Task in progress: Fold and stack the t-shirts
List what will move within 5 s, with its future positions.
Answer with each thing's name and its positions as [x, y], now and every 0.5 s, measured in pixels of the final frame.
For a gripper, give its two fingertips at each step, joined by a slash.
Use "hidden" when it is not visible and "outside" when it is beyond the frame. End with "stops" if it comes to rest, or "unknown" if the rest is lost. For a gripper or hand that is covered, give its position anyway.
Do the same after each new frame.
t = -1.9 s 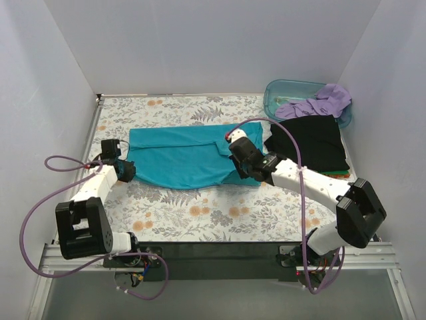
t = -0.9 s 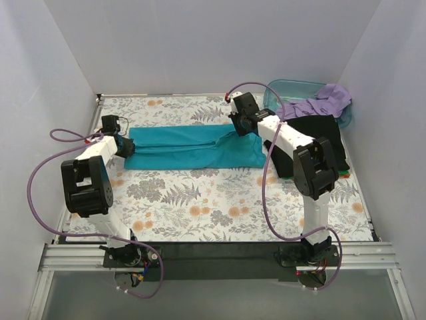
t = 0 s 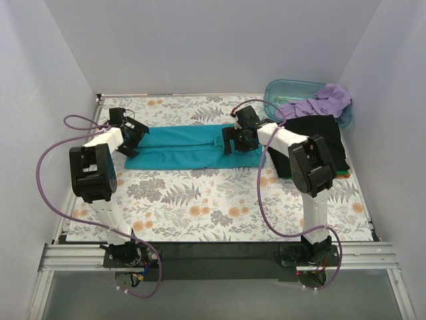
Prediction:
teal t-shirt: [196, 147] [200, 148] [208, 165] [208, 165] [208, 165] [208, 165] [208, 165] [207, 171] [209, 160] [209, 150] [210, 146]
robot's left gripper: [138, 153]/[149, 135] [185, 188]/[200, 172] [214, 218]/[236, 207] [187, 209]/[209, 197] [164, 225]/[184, 215] [177, 212]/[183, 208] [180, 219]/[181, 218] [183, 221]/[184, 220] [193, 183]/[194, 183] [189, 156]/[189, 155] [180, 155]/[195, 141]
robot's right gripper: [226, 153]/[244, 150] [206, 130]/[217, 126] [199, 123]/[210, 120] [208, 116]/[220, 110] [226, 219]/[242, 209] [225, 226]/[237, 219] [227, 227]/[227, 227] [228, 227]/[228, 227] [227, 183]/[227, 183] [230, 151]/[230, 151] [227, 143]/[235, 141]

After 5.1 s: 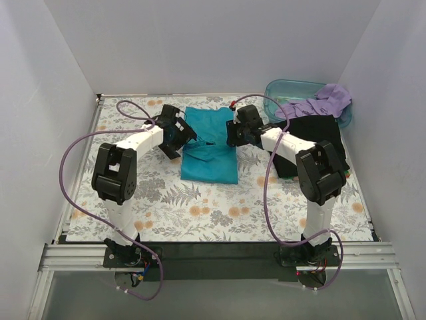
teal t-shirt: [210, 145] [210, 145] [210, 145] [209, 139] [210, 137] [210, 137] [210, 139] [210, 169] [206, 172] [205, 161] [205, 154]
robot's left gripper: [180, 155]/[195, 141] [170, 170]/[186, 154] [160, 191]/[177, 175] [160, 191]/[176, 174] [172, 172]/[185, 161] [183, 167]/[184, 166] [183, 168]/[184, 168] [180, 209]/[180, 208] [178, 194]/[179, 193] [175, 154]/[176, 153] [176, 137]/[179, 134]
robot's right gripper: [227, 143]/[235, 141] [211, 155]/[227, 147] [201, 154]/[216, 140] [205, 128]/[222, 119] [221, 141]/[241, 135] [230, 174]/[239, 173] [232, 172]/[232, 172] [237, 214]/[237, 214] [237, 199]/[237, 199] [239, 156]/[239, 156] [234, 132]/[234, 132]

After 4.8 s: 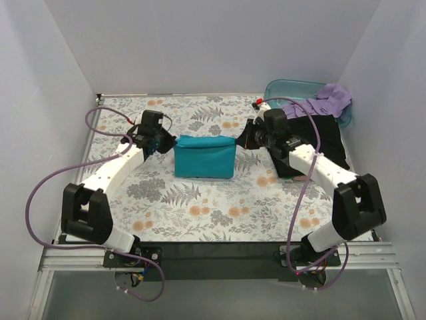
teal t-shirt: [205, 157] [206, 151] [206, 149] [204, 149] [210, 152] [239, 161] [262, 150] [281, 143] [296, 141] [299, 143] [299, 143]
robot's left gripper: [174, 143]/[175, 142] [168, 141]/[182, 126] [157, 163]/[172, 147] [156, 184]/[170, 167] [154, 186]/[169, 168] [153, 186]/[168, 168] [152, 186]/[168, 168] [152, 186]/[167, 169] [151, 186]/[166, 169] [150, 183]/[165, 166] [144, 177]/[159, 159]
robot's right gripper: [236, 141]/[236, 141] [227, 131]/[242, 132] [224, 151]/[240, 150] [222, 151]/[231, 152] [223, 150]/[223, 150] [266, 159]/[266, 159] [277, 144]/[277, 144] [289, 125]/[289, 125] [322, 133]/[322, 133] [312, 133]/[338, 131] [291, 170]/[314, 174]

